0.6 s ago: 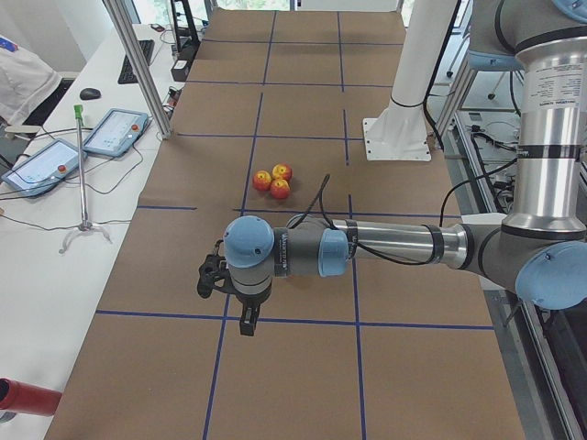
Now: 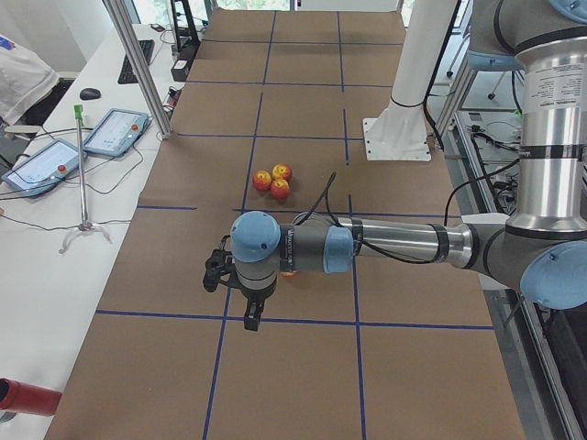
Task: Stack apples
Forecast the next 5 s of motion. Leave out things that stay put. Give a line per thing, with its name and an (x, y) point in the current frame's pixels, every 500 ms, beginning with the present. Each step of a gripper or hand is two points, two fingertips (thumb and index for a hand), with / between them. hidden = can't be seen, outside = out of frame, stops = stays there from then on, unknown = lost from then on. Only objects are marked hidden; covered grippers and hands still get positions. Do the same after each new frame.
red-yellow apple: (289, 265) (289, 265) (289, 265) (289, 265) (289, 265) (289, 265) (285, 244) (279, 207) (272, 170) (276, 164) (275, 165)
black robot gripper: (250, 330)/(254, 314) (258, 309)/(262, 296) (266, 289)/(270, 277) (274, 272)/(278, 260) (279, 273)/(283, 262) (284, 275)/(288, 263) (283, 255)/(286, 242) (278, 217)/(280, 205) (272, 180)/(273, 168) (276, 173)/(277, 161) (274, 173)/(275, 162)
human hand on the left: outside outside outside outside outside outside outside outside outside (63, 27)/(70, 33) (79, 55)/(84, 63)
human hand on the right: outside outside outside outside outside outside outside outside outside (58, 25)/(64, 29) (71, 49)/(77, 53)

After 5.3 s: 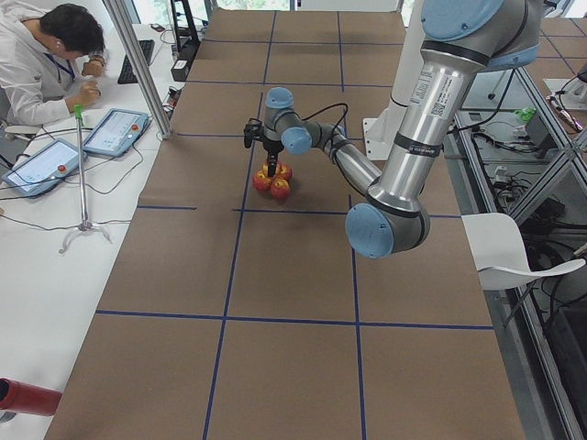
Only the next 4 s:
black robot gripper: (271, 177)/(272, 166) (275, 178)/(277, 167) (264, 183)/(263, 173) (249, 188)/(246, 180) (235, 193)/(229, 187) (245, 246)/(244, 240) (255, 299)/(259, 294) (256, 316)/(261, 311) (253, 319)/(259, 313)

